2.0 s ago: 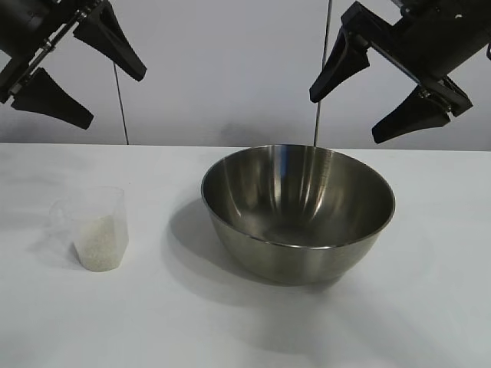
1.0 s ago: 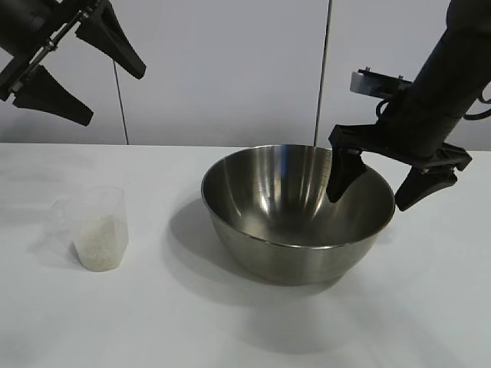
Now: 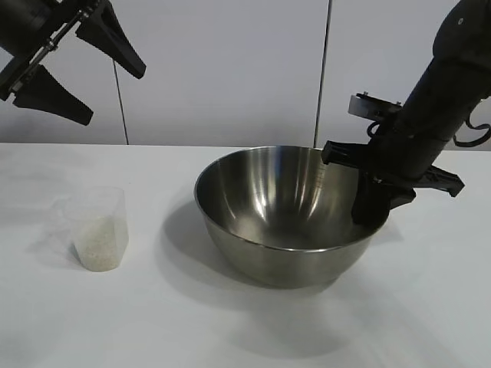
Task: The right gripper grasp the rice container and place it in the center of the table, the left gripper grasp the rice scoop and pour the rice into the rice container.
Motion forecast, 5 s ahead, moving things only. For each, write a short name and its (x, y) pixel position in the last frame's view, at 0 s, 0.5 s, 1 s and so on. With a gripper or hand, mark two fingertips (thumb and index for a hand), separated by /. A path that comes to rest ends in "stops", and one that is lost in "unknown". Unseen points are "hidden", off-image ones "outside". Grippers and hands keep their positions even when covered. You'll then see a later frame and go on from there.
stainless steel bowl: (292, 216) (245, 208) (231, 234) (230, 242) stops
left gripper: (142, 74)/(89, 120) (142, 74)/(89, 120) (142, 74)/(89, 120) (142, 74)/(89, 120) (142, 74)/(89, 120) (142, 74)/(89, 120) (142, 74)/(89, 120) (142, 74)/(89, 120) (142, 74)/(89, 120) (137, 65)/(83, 107) (107, 28)/(54, 50)
right gripper: (359, 221)/(376, 214) (318, 212)/(336, 205) (306, 232)/(324, 223) (286, 225)/(332, 226) (333, 143)/(397, 147) (452, 108)/(471, 110) outside outside outside outside outside

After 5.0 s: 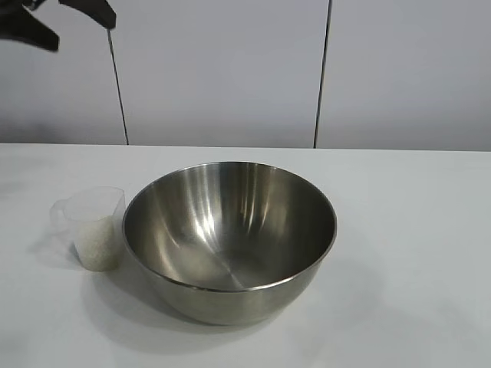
clear plastic measuring cup: (94, 227) (94, 227) (94, 227) (94, 227) (96, 226) (98, 226) (95, 224) (86, 222) (88, 193) (122, 127) (179, 130)
white rice: (100, 244) (100, 244) (100, 244) (100, 244) (101, 244) (103, 243) (100, 241) (90, 239) (91, 211) (119, 142) (172, 149)
left gripper: (113, 25)/(56, 46) (37, 68)/(29, 96) (30, 194)/(27, 224) (13, 242)/(56, 265) (20, 222)/(74, 241) (25, 210)/(74, 231) (50, 205)/(71, 214) (54, 203)/(64, 206) (57, 170)/(66, 172) (98, 90)/(105, 95) (177, 86)/(182, 91)

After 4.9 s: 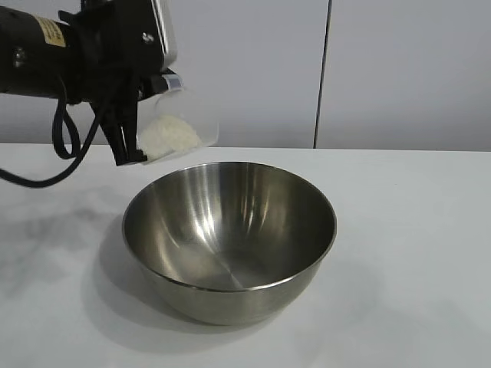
clear plastic measuring cup: (176, 123) (189, 166) (205, 159) (212, 153) (214, 152) (273, 135) (232, 57) (80, 137) (73, 206) (83, 223) (91, 226)
white rice: (167, 139) (194, 201) (217, 235) (224, 253) (225, 261) stops
left gripper: (170, 78)/(175, 84) (212, 127)/(216, 132) (241, 123)/(245, 128) (252, 120)/(255, 126) (259, 125)/(261, 132) (297, 87)/(296, 97) (208, 15)/(217, 21) (40, 110)/(53, 113) (42, 178)/(54, 181) (51, 202)/(63, 205) (41, 213)/(70, 224)

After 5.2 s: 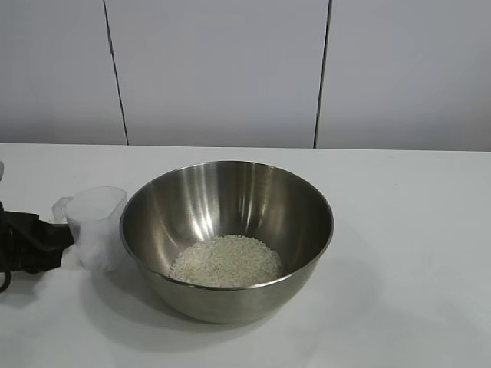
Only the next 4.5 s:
left gripper: (35, 219)/(73, 234) (32, 144)/(57, 165) (29, 69)/(42, 96) (11, 33)/(11, 62) outside outside outside outside outside outside
human hand: outside outside outside outside outside outside outside (463, 149)/(457, 159) (435, 136)/(426, 143) (404, 100)/(395, 119)

